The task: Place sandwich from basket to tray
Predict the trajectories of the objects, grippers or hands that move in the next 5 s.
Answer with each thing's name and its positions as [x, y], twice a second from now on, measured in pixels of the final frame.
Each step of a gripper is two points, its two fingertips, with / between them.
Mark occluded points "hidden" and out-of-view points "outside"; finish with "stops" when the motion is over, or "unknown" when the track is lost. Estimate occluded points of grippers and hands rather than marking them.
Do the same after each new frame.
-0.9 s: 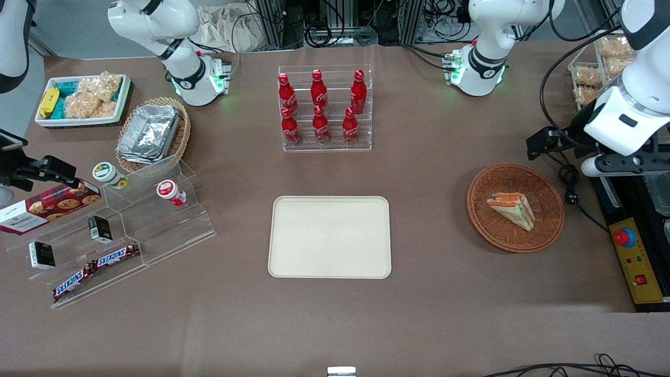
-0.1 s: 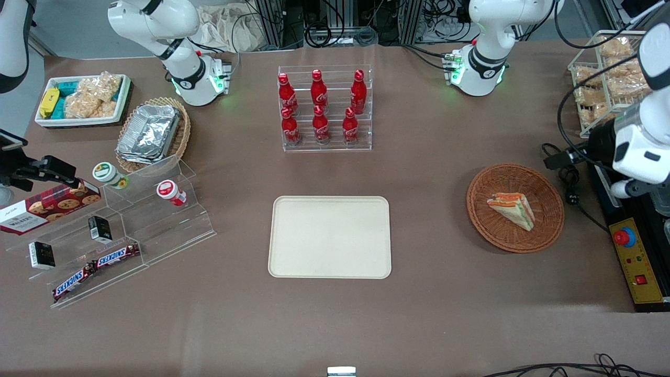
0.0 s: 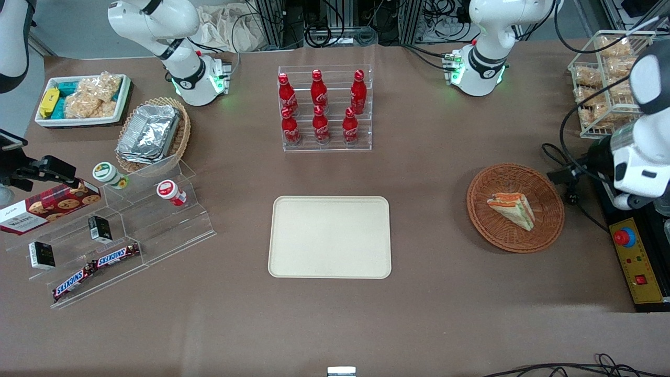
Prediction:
wrapped triangular sandwich: [513, 208] [513, 208] [513, 208] [513, 208] [514, 202] [438, 195] [404, 208] [379, 225] stops
gripper: [553, 182]/[583, 164] [527, 206]/[545, 183] [519, 216]/[532, 193] [514, 220]/[522, 203] [519, 210]/[526, 202] [440, 196]/[446, 193] [379, 209]/[385, 209] [368, 223]/[382, 224] [387, 241]/[418, 237] [449, 201]/[485, 194] [541, 141]/[585, 134]

